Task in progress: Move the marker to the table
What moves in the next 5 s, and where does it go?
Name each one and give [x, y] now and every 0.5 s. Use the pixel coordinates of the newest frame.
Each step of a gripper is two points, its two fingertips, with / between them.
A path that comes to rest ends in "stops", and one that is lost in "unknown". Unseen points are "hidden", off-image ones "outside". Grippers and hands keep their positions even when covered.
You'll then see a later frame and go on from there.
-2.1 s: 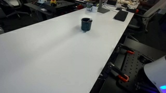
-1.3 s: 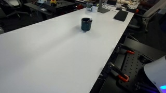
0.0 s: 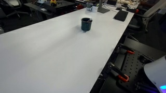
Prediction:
gripper: outside outside outside/[112, 3] [111, 3]/[99, 9] [110, 3]/[98, 9] [110, 5]/[99, 11] [106, 7]/[96, 13] [105, 7]/[95, 13] [104, 9]/[95, 15] [99, 11]/[91, 16] [99, 11]/[91, 17]

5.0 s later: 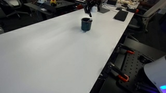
gripper: [99, 11]/[91, 17] [98, 15]/[91, 20] [97, 15]/[91, 21] [97, 16]/[91, 22] [93, 15]/[87, 21] [93, 16]/[87, 21] [93, 16]/[87, 21] [93, 17]/[88, 22] [92, 19]/[89, 22] [92, 19]/[90, 21] [92, 19]/[90, 20]

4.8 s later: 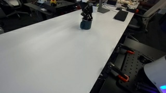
dark teal mug: [86, 24] [87, 23] [87, 23] [86, 21] [85, 20] stops
marker with red-brown cap: [88, 21] [88, 21] [88, 20] [86, 16] [83, 8] [80, 3] [79, 10] [78, 18] [79, 24] [84, 29] [88, 33]
gripper: [92, 19]/[90, 20] [92, 19]/[90, 20] [91, 18]/[90, 20] [89, 16]/[88, 17] [86, 6]/[84, 7] [83, 1]/[81, 2] [79, 10]/[77, 11] [79, 18]/[78, 19] [84, 23]/[82, 25] [89, 28]/[87, 29] [91, 28]/[88, 31]

